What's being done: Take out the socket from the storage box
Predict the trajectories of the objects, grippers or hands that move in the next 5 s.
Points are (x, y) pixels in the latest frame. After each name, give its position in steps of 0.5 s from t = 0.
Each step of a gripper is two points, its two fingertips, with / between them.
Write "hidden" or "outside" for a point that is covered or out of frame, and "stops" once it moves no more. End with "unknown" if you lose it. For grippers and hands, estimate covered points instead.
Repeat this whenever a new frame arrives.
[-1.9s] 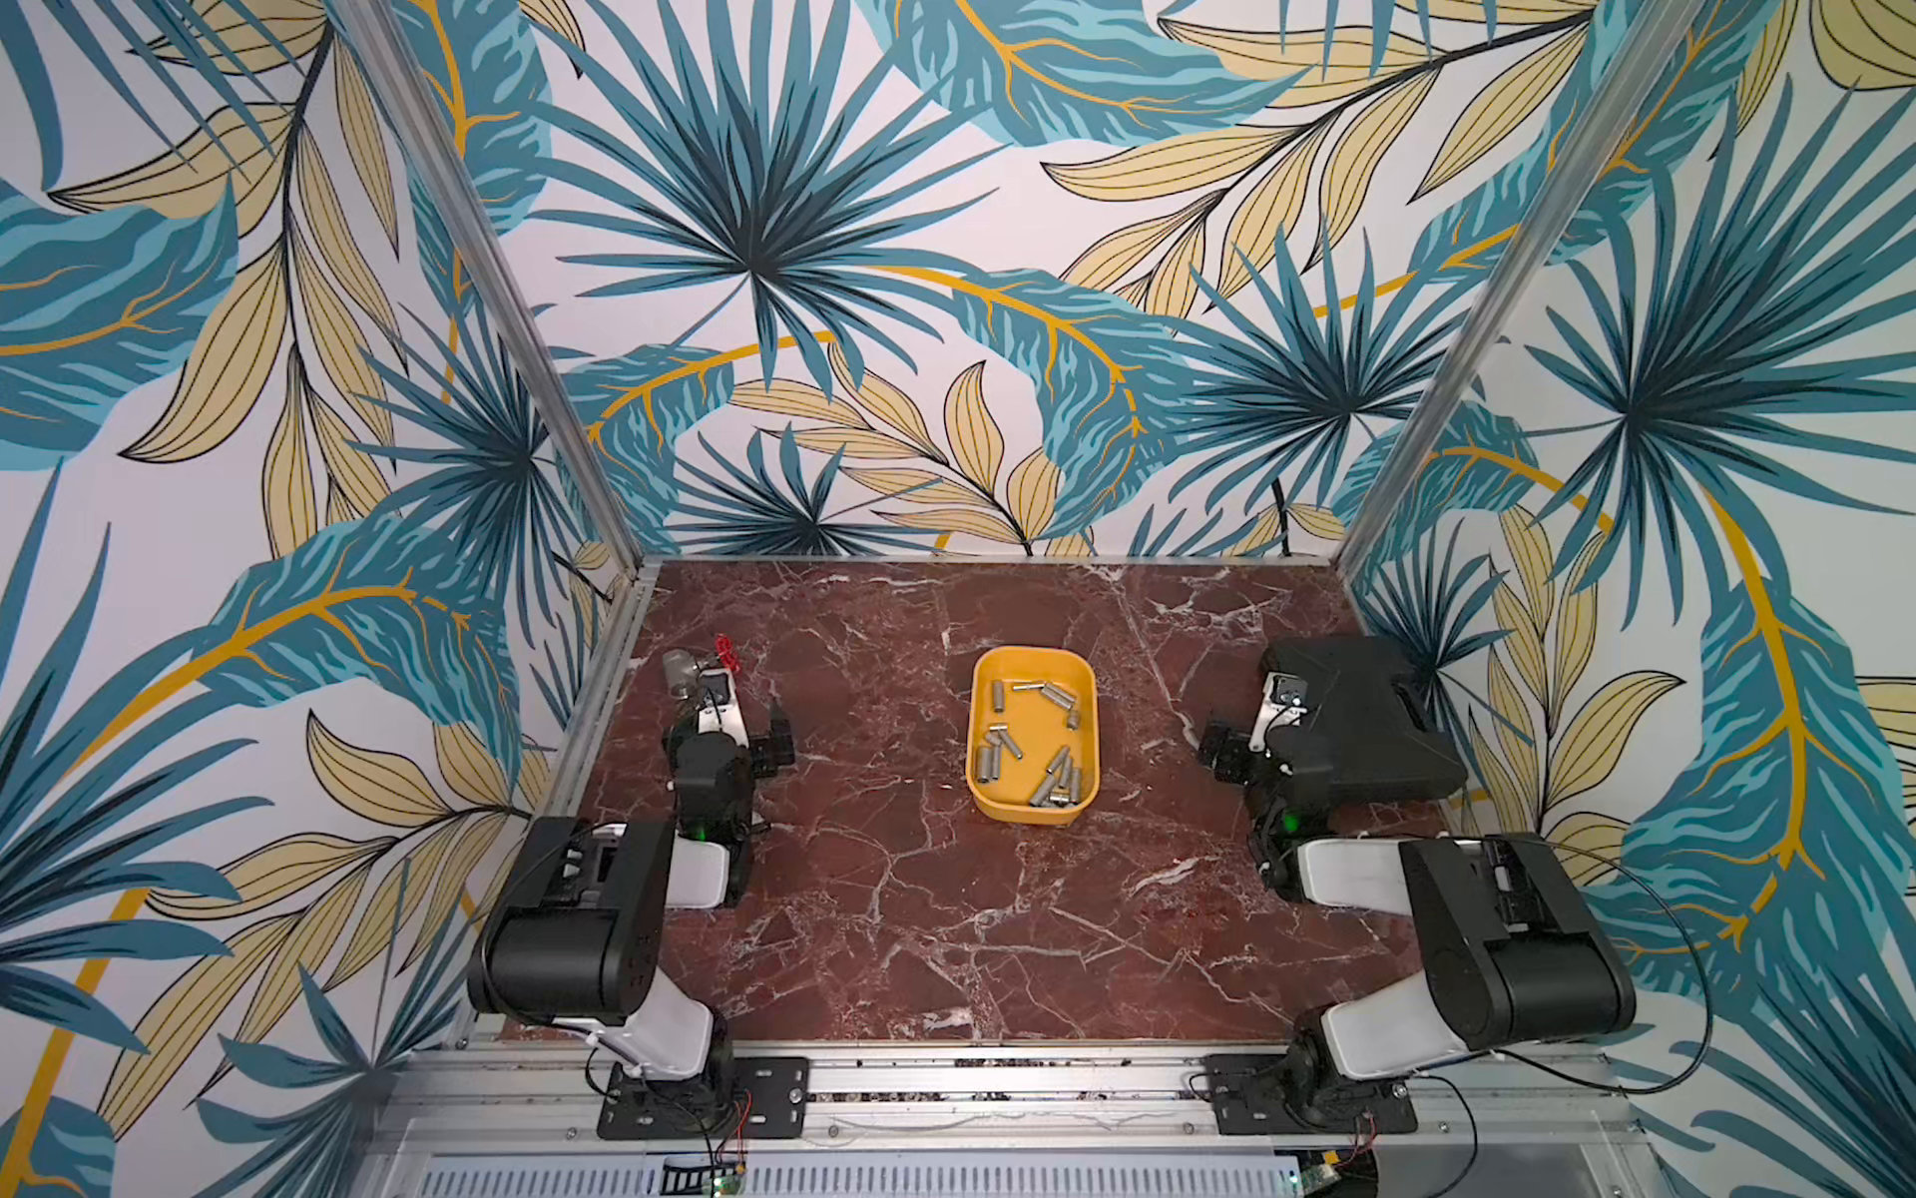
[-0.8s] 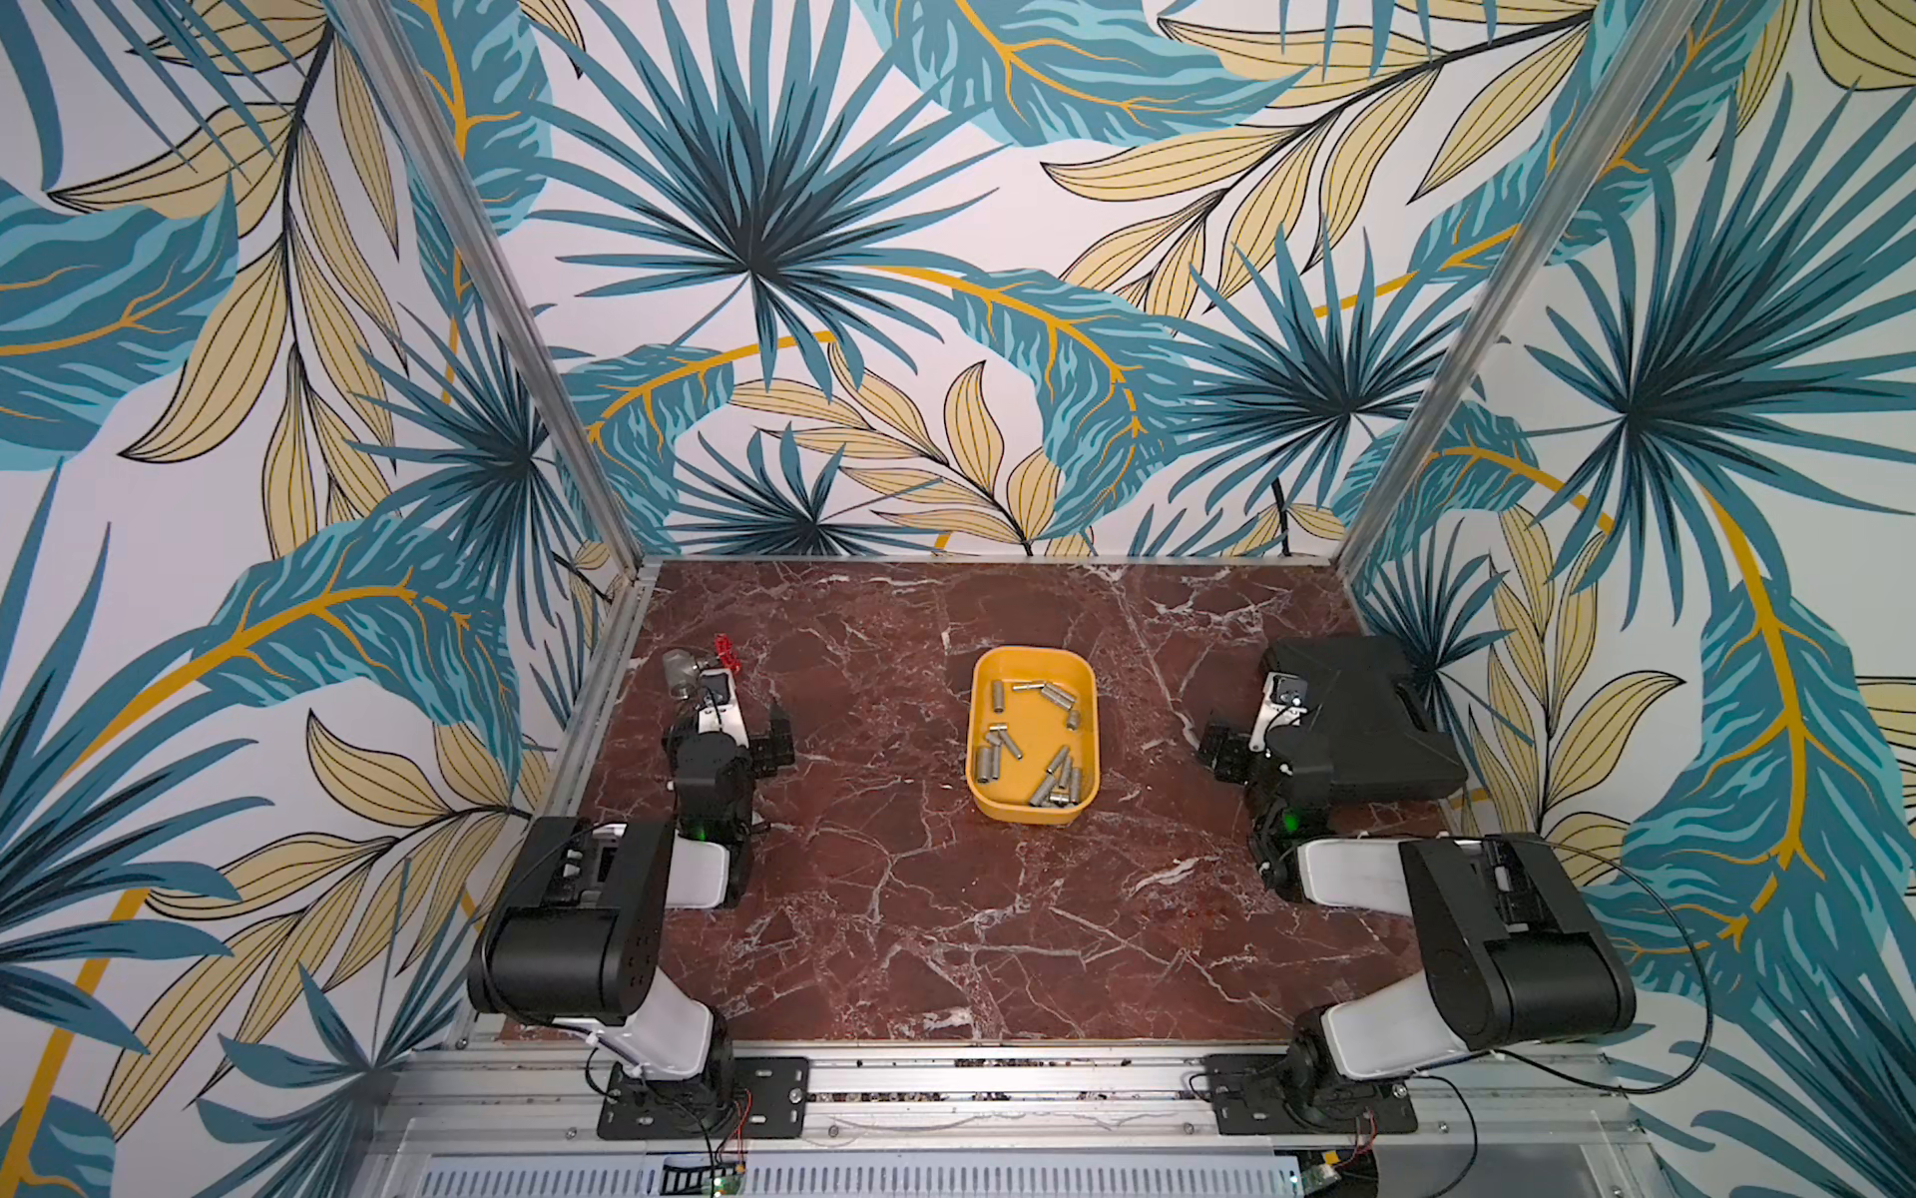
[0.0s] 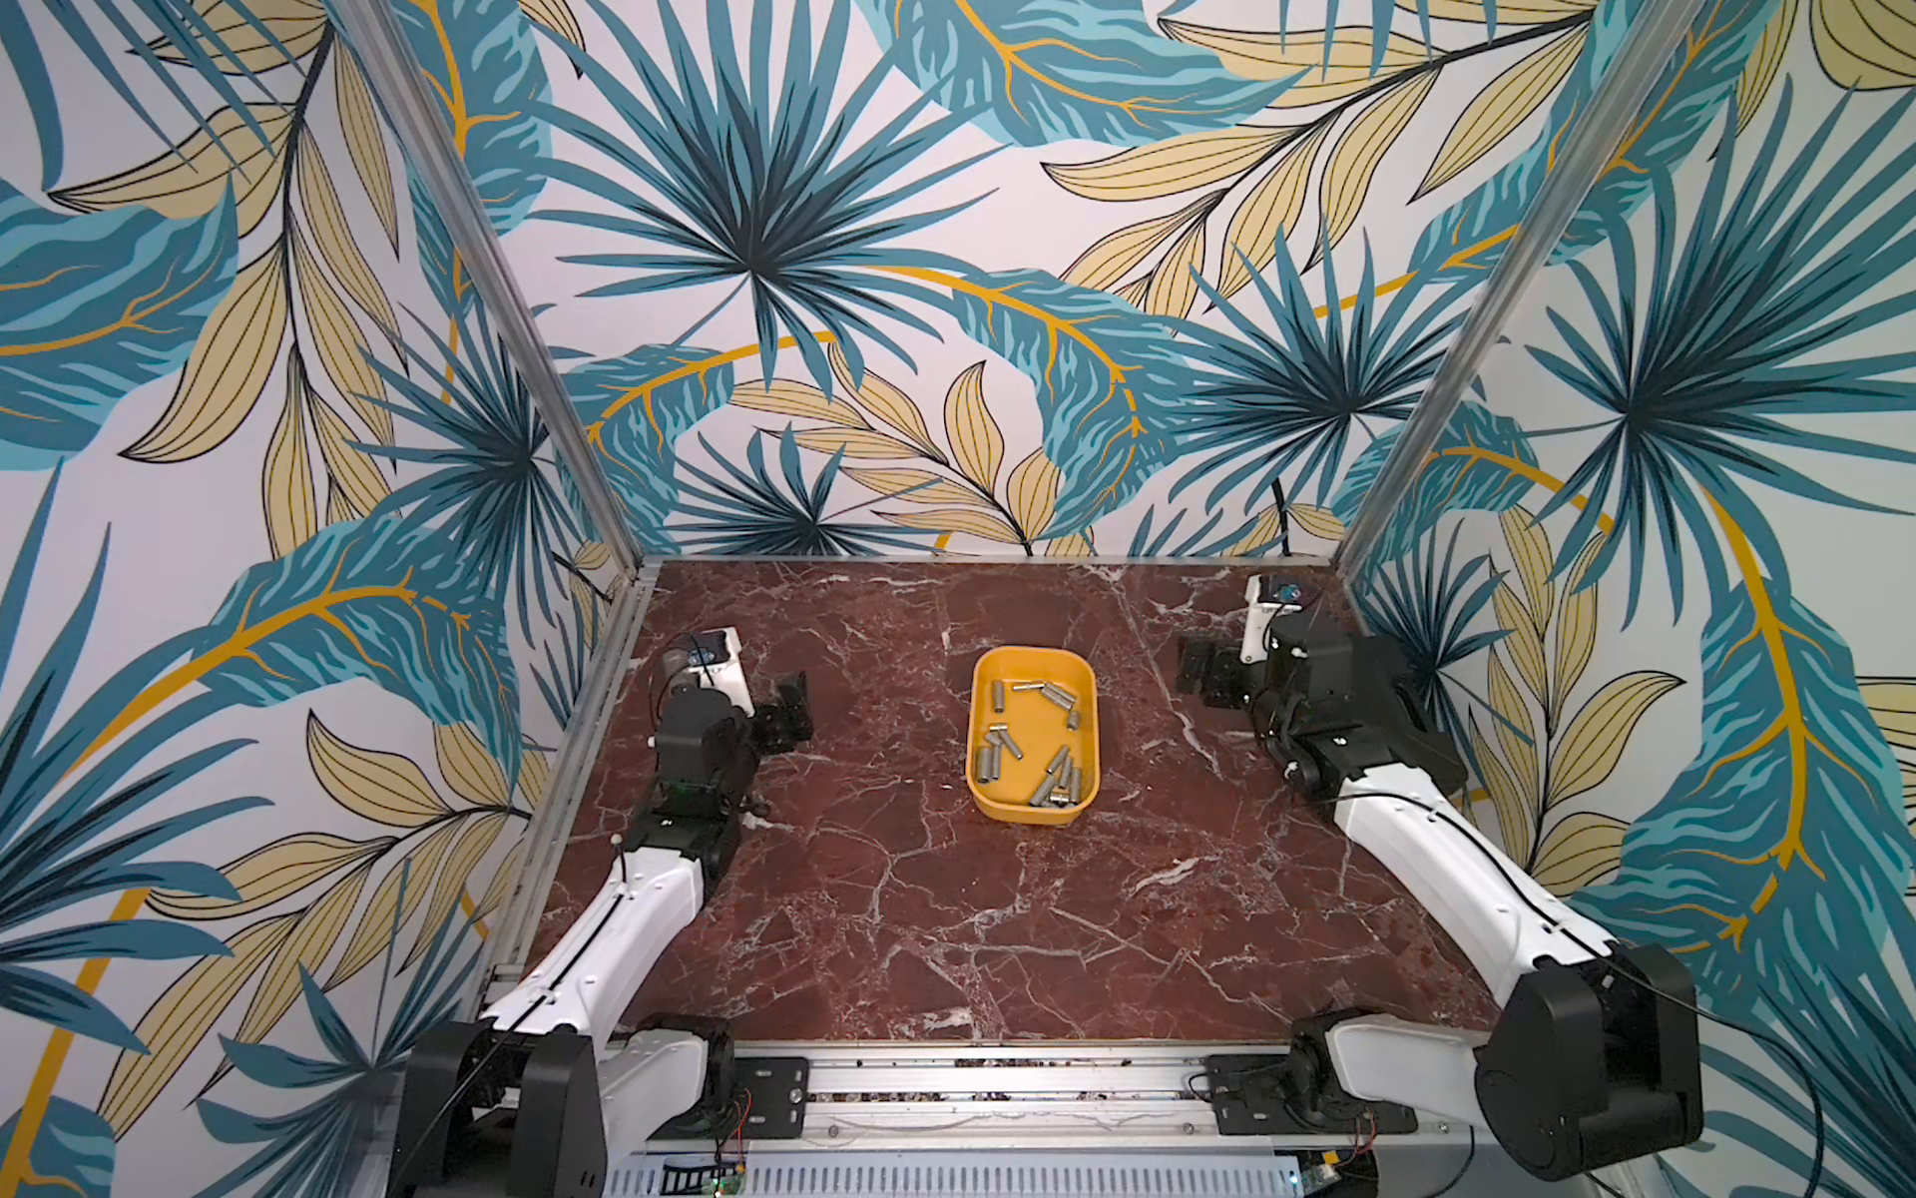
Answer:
silver metal socket: (997, 698) (997, 698) (999, 698) hidden hidden hidden hidden hidden hidden hidden (1132, 767)
robot's left gripper: (737, 683)/(802, 674) (900, 749)/(949, 746) (961, 756)/(994, 754) (978, 767)/(993, 766) (975, 791)/(987, 790) (952, 804)/(972, 800) (930, 798)/(959, 792) (924, 787)/(960, 783) (939, 798)/(978, 797) (943, 805)/(983, 804) (960, 774)/(1002, 777)
robot's right gripper: (1184, 641)/(1259, 648) (1058, 683)/(1116, 680) (1017, 687)/(1061, 686) (995, 700)/(1030, 697) (988, 715)/(1015, 712) (976, 734)/(993, 731) (981, 733)/(992, 731) (1077, 683)/(1089, 683) (1131, 763)/(1142, 764) stops

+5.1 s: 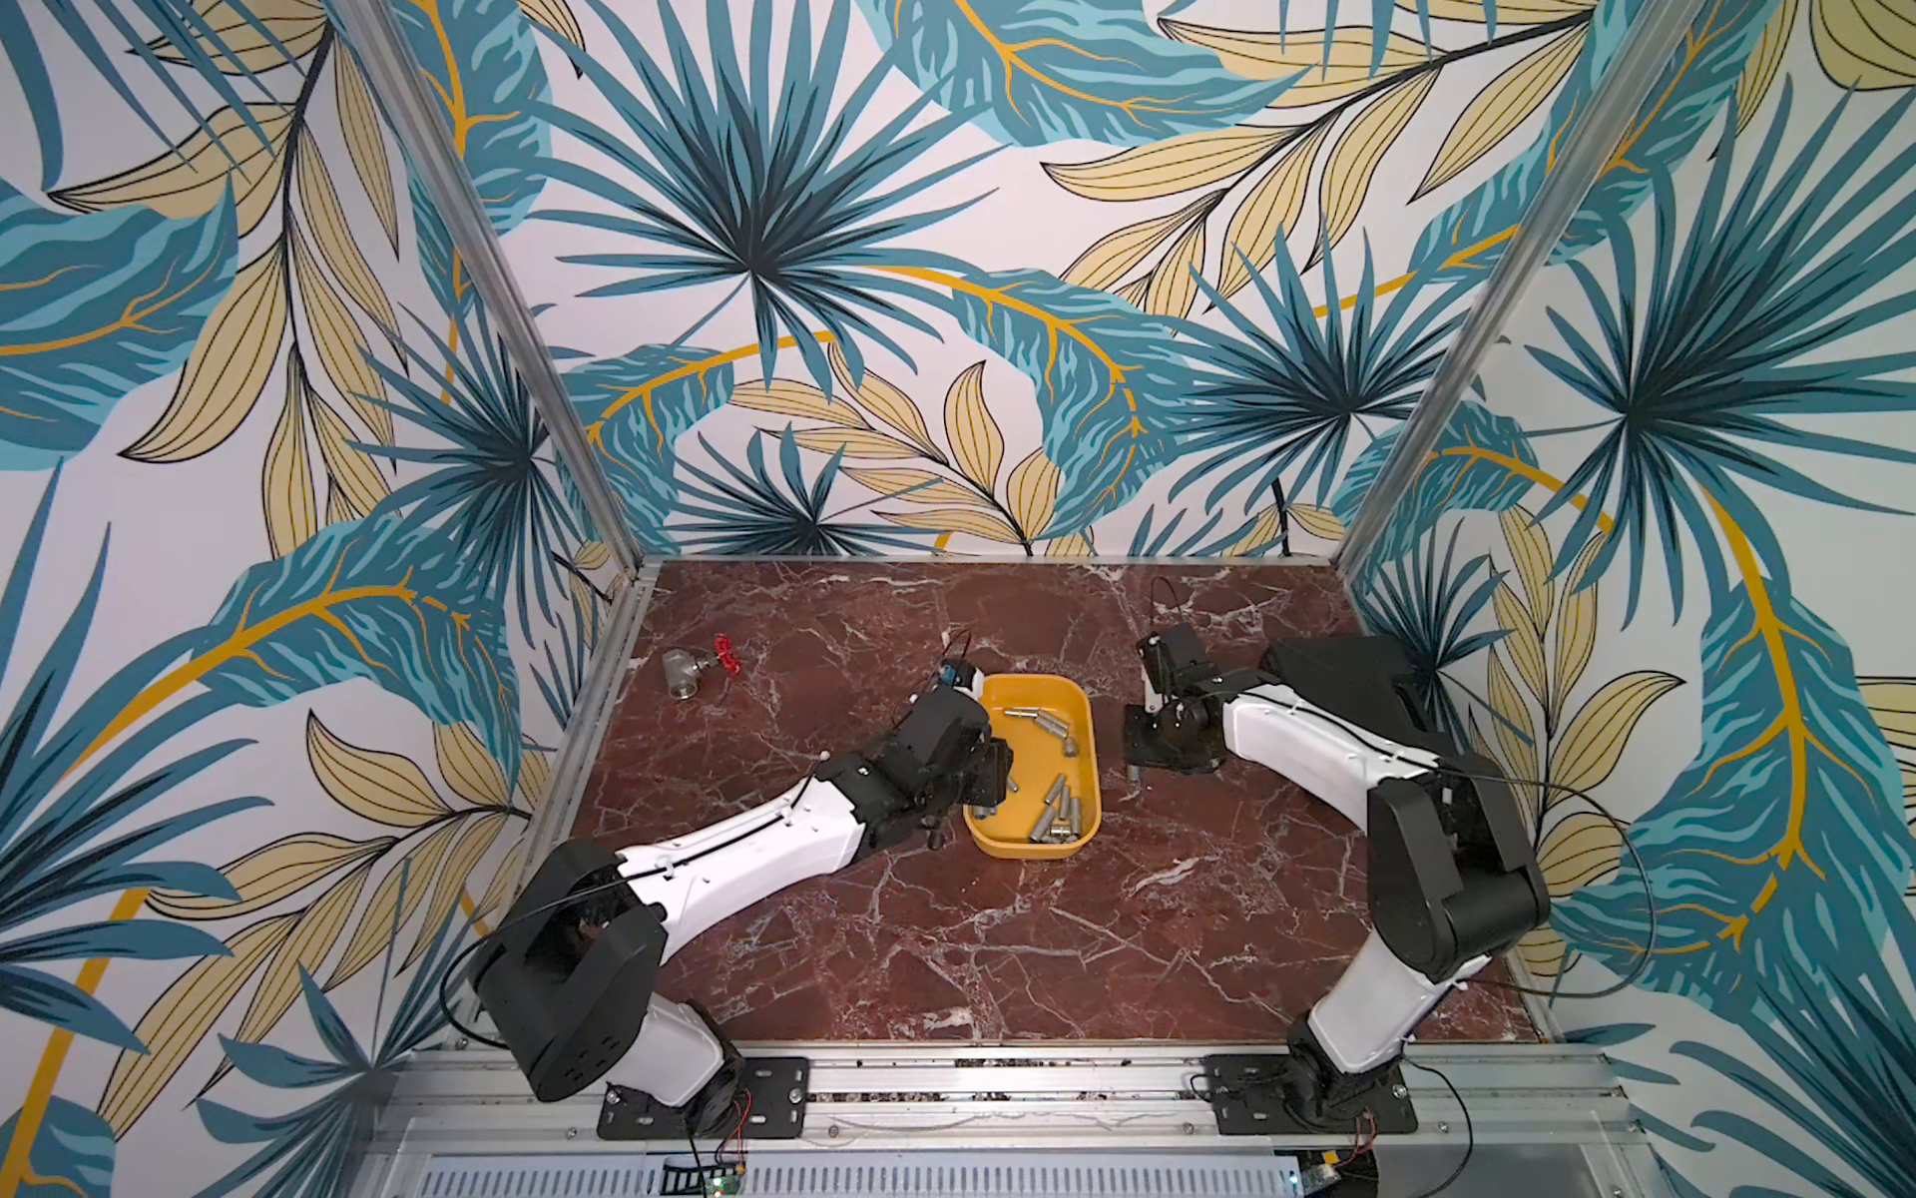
robot's left gripper: (972, 756)/(1012, 760) (1024, 732)/(1061, 737) (1040, 744)/(1076, 746) (1034, 734)/(1069, 733) (1042, 725)/(1073, 723) (1033, 735)/(1056, 738) (1027, 743)/(1037, 745) (950, 666)/(962, 666) (874, 777)/(885, 776) stops

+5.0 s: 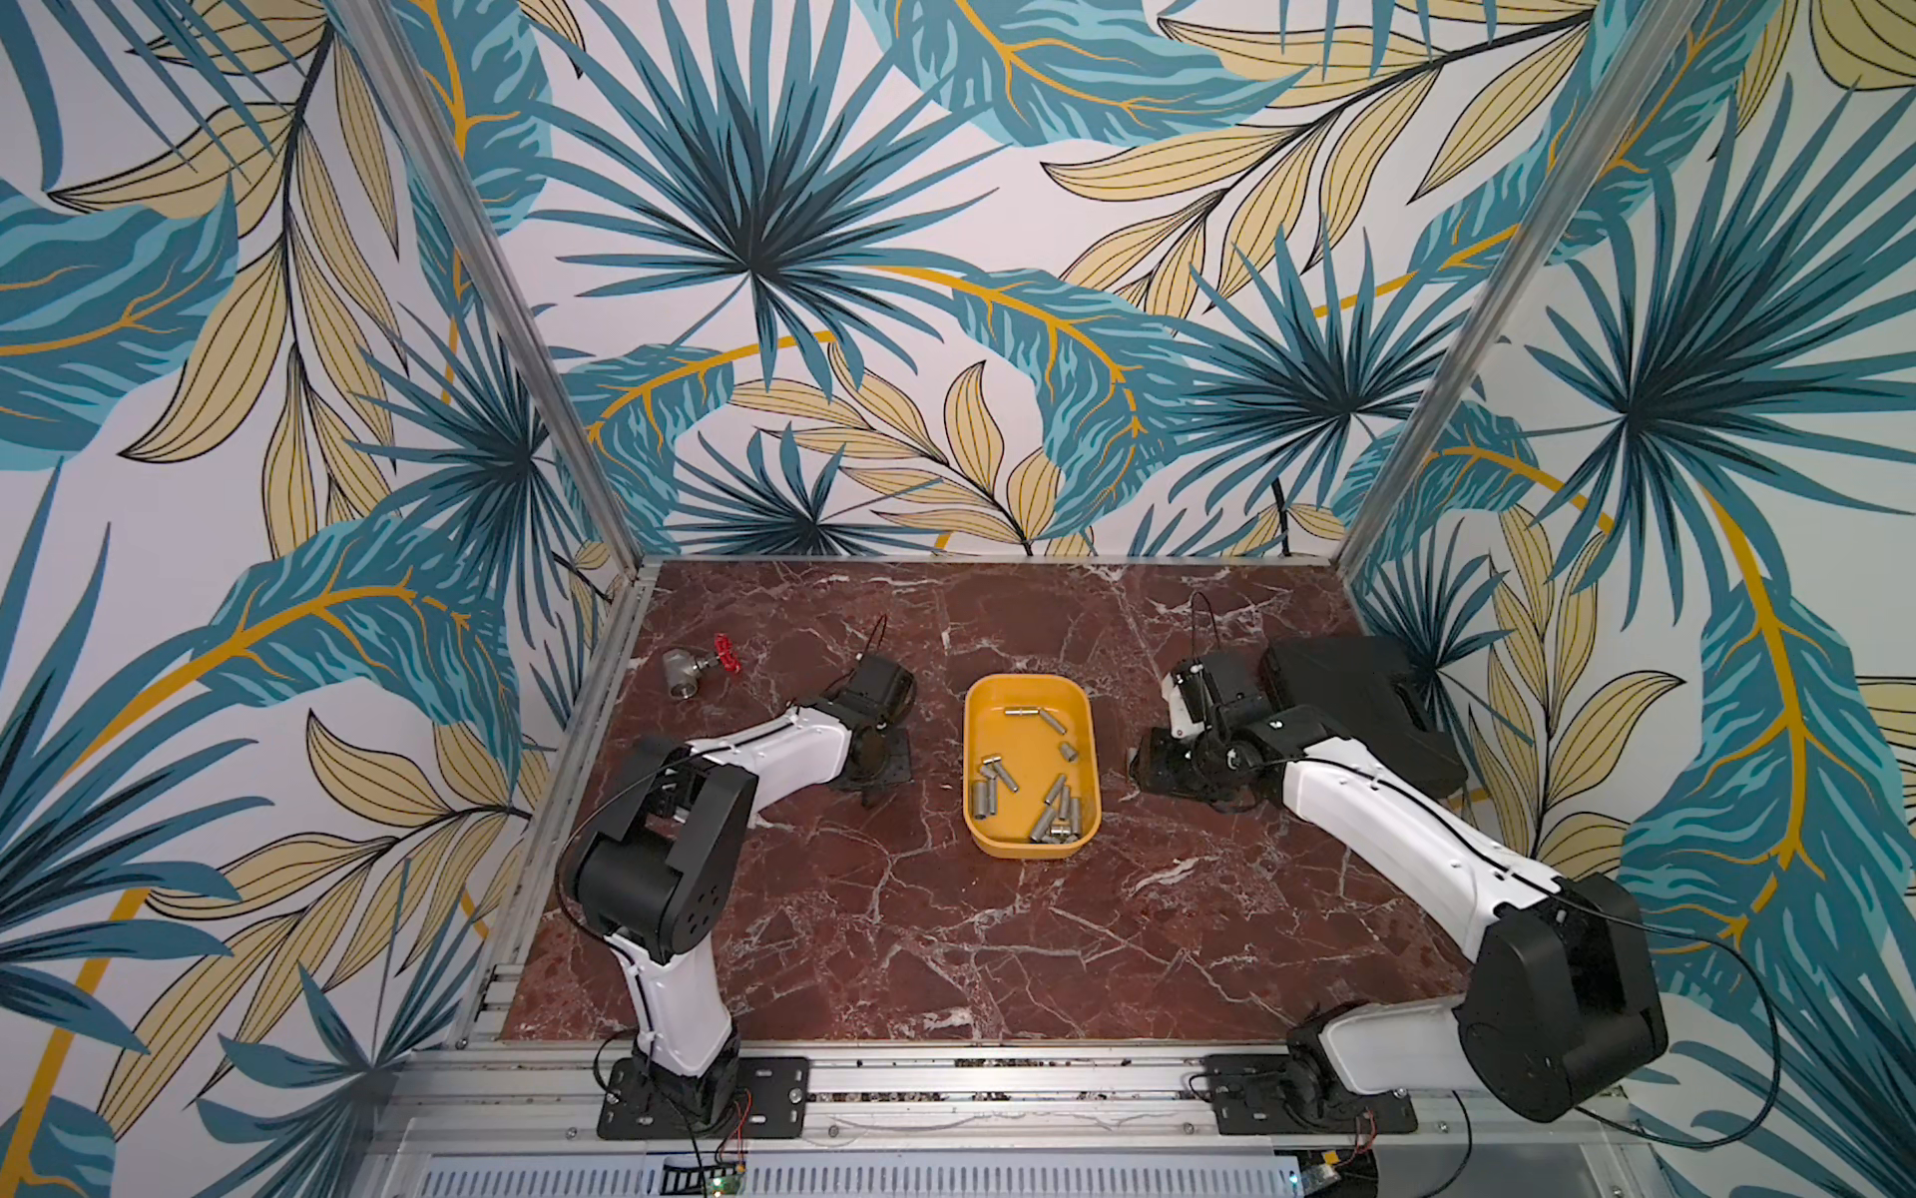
robot's left gripper: (873, 772)/(888, 770) (860, 758)/(891, 754) (842, 754)/(876, 748) (836, 797)/(871, 787) (835, 801)/(871, 789) (841, 806)/(876, 795) (845, 807)/(880, 796) (848, 809)/(883, 797) stops
robot's right gripper: (1132, 771)/(1161, 776) (1091, 746)/(1120, 747) (1026, 756)/(1050, 753) (1009, 776)/(1032, 771) (1003, 780)/(1021, 777) (1011, 777)/(1018, 776) (1076, 699)/(1083, 699) (1138, 723)/(1144, 724) (1153, 750)/(1160, 751) stops

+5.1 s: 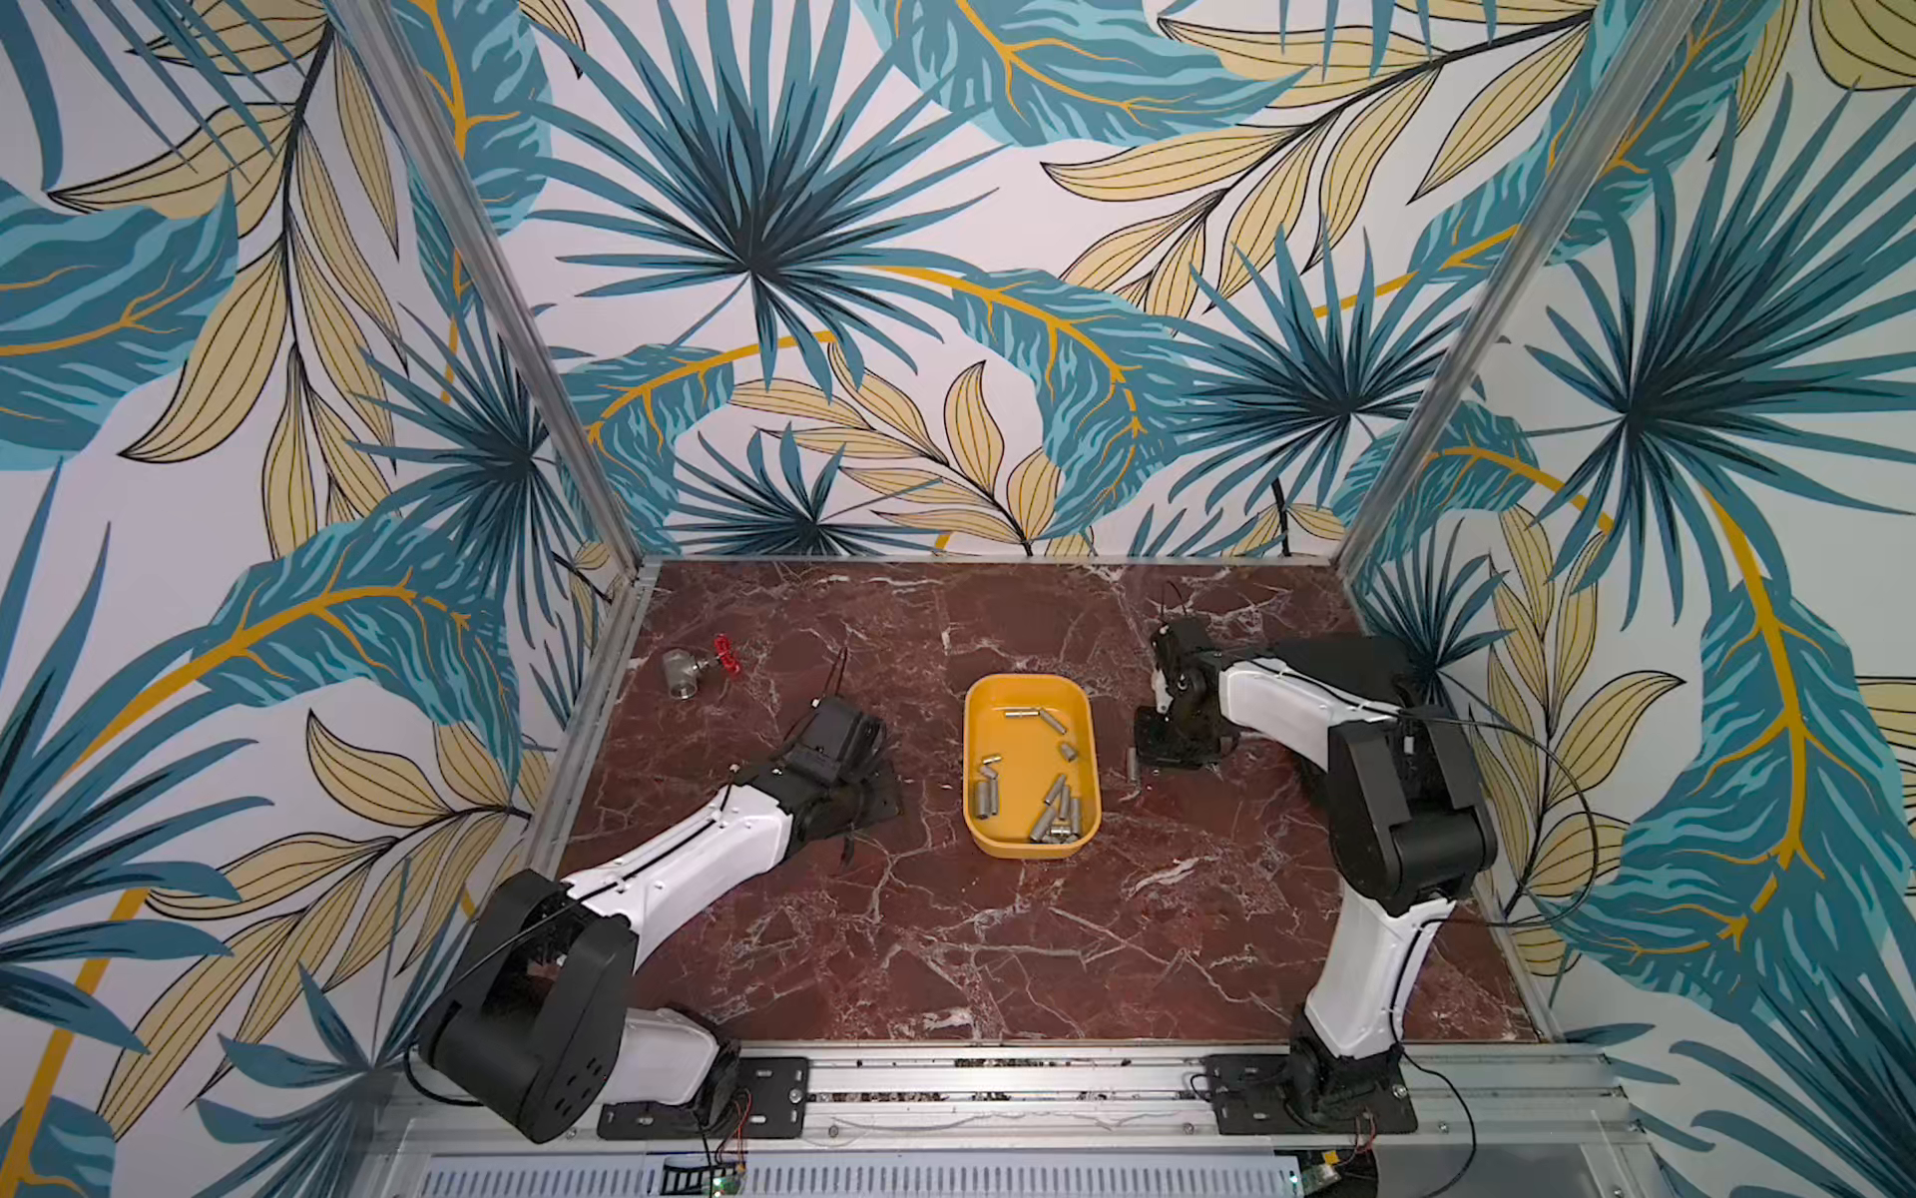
robot's left gripper: (864, 804)/(902, 792) (939, 760)/(974, 758) (1040, 769)/(1068, 776) (1042, 793)/(1063, 800) (1046, 785)/(1062, 791) (1047, 781)/(1055, 784) (959, 702)/(968, 702) (852, 745)/(861, 744) (855, 761)/(863, 760) stops

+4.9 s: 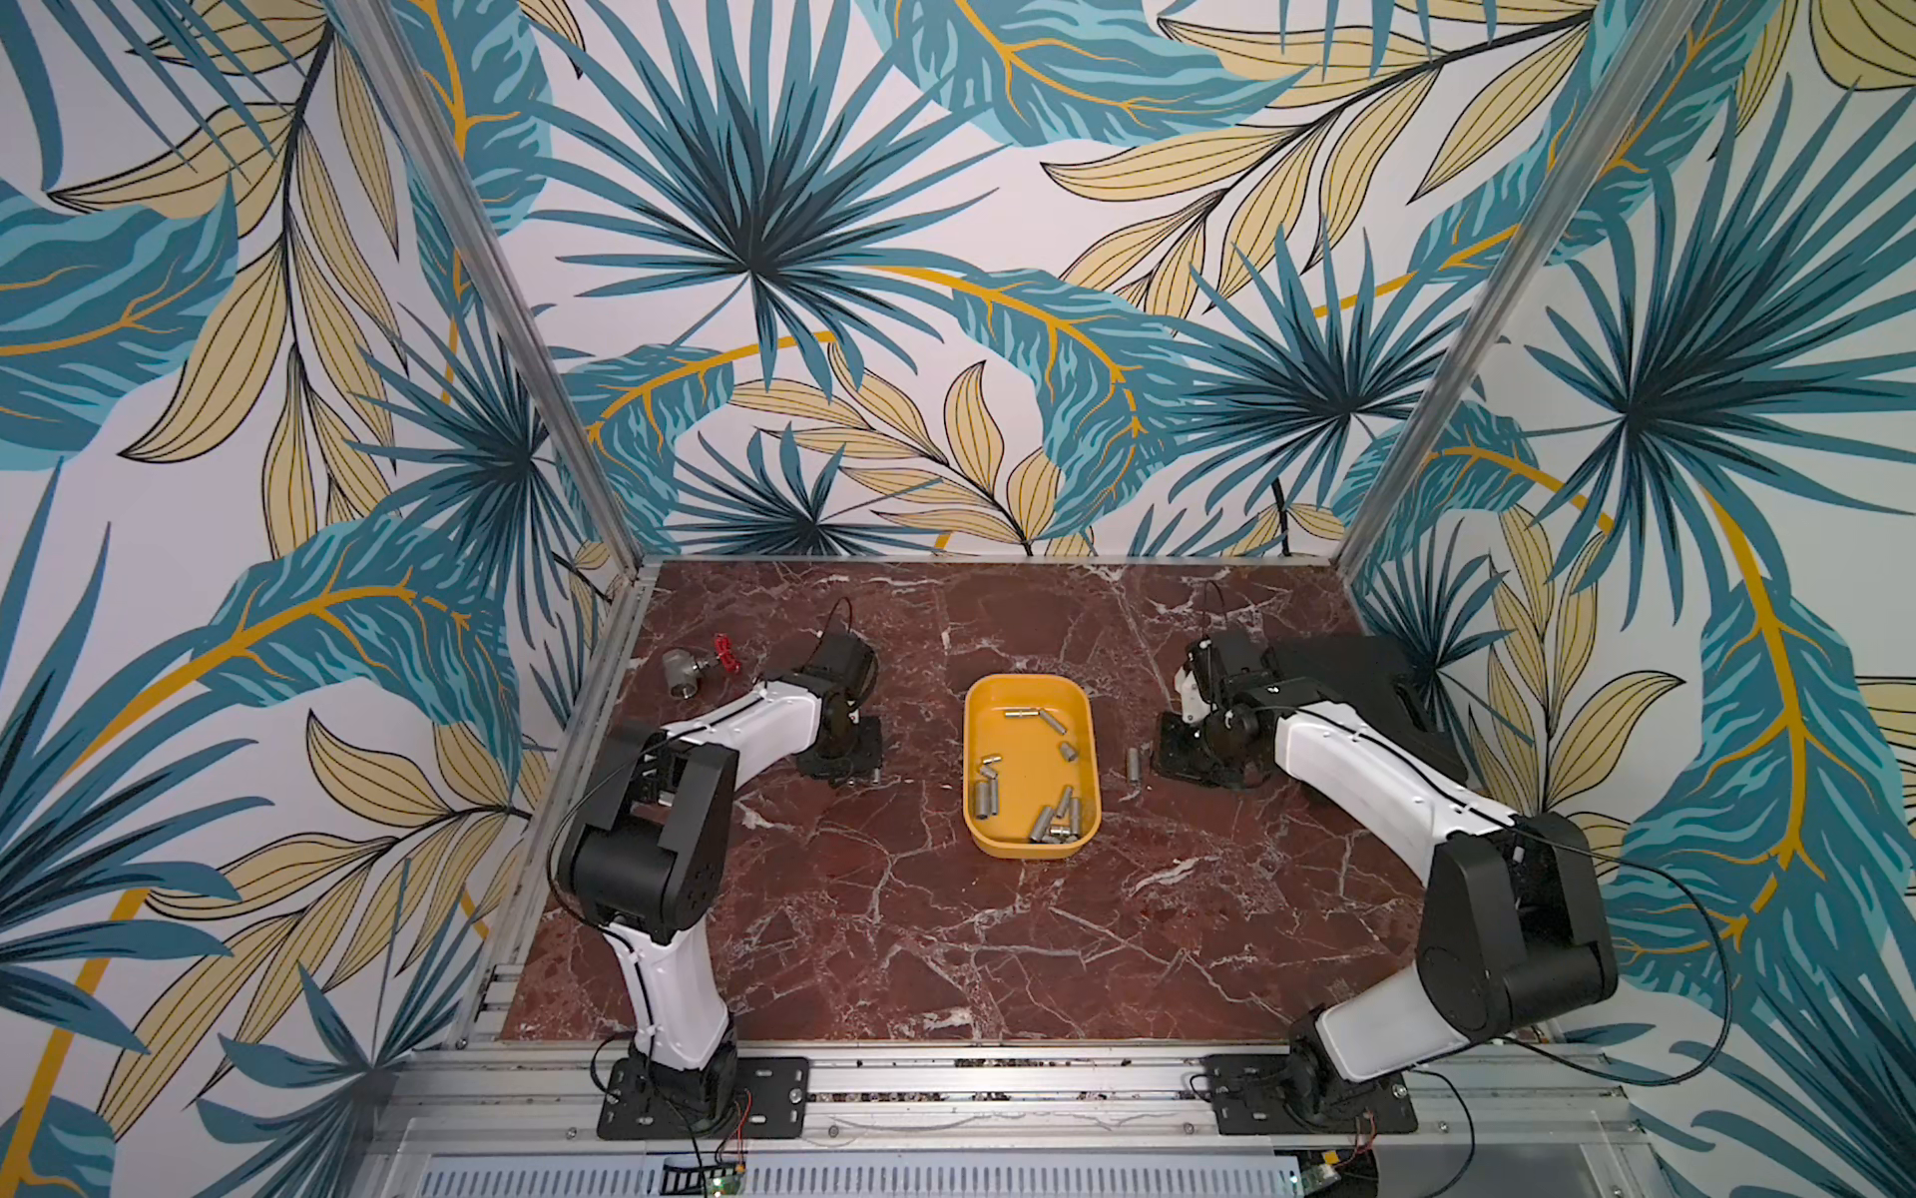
robot's left gripper: (848, 767)/(864, 765) (831, 751)/(851, 748) (820, 818)/(842, 812) (823, 828)/(846, 820) (827, 829)/(850, 820) stops
robot's right gripper: (1152, 764)/(1169, 768) (1058, 740)/(1076, 740) (999, 745)/(1023, 743) (983, 758)/(1011, 754) (982, 759)/(1004, 756) (990, 762)/(1007, 759) (997, 762)/(1004, 760) (1071, 691)/(1078, 692) (1107, 750)/(1113, 751) stops

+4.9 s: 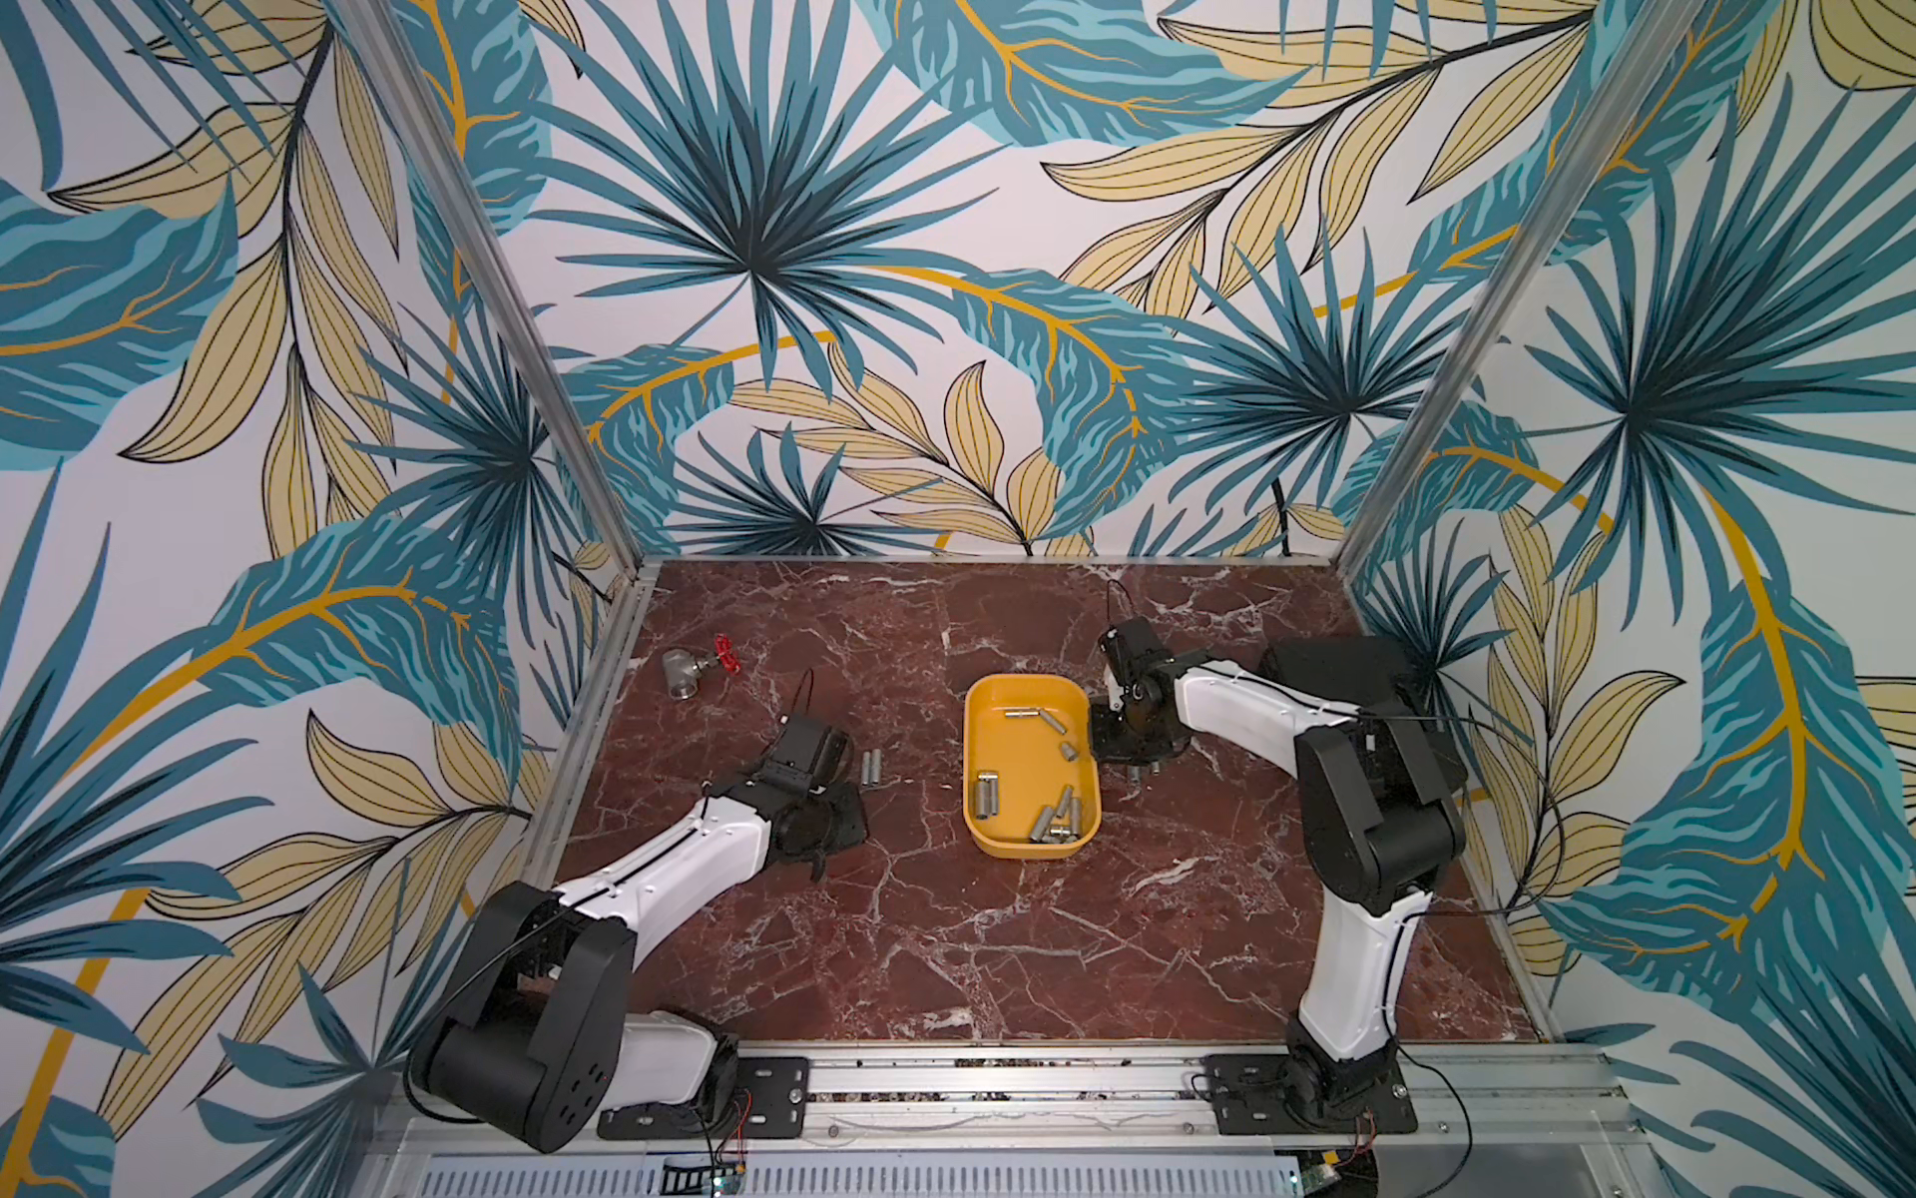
robot's left gripper: (838, 834)/(862, 826) (850, 813)/(875, 806) (968, 735)/(996, 736) (1025, 746)/(1055, 752) (1049, 749)/(1078, 755) (1062, 742)/(1087, 748) (1062, 744)/(1081, 750) (1053, 738)/(1065, 742) (1006, 700)/(1019, 703) (903, 736)/(916, 737) (900, 765)/(913, 765)
robot's right gripper: (1101, 755)/(1110, 756) (1103, 742)/(1114, 742) (1125, 718)/(1138, 719) (1152, 760)/(1165, 763) stops

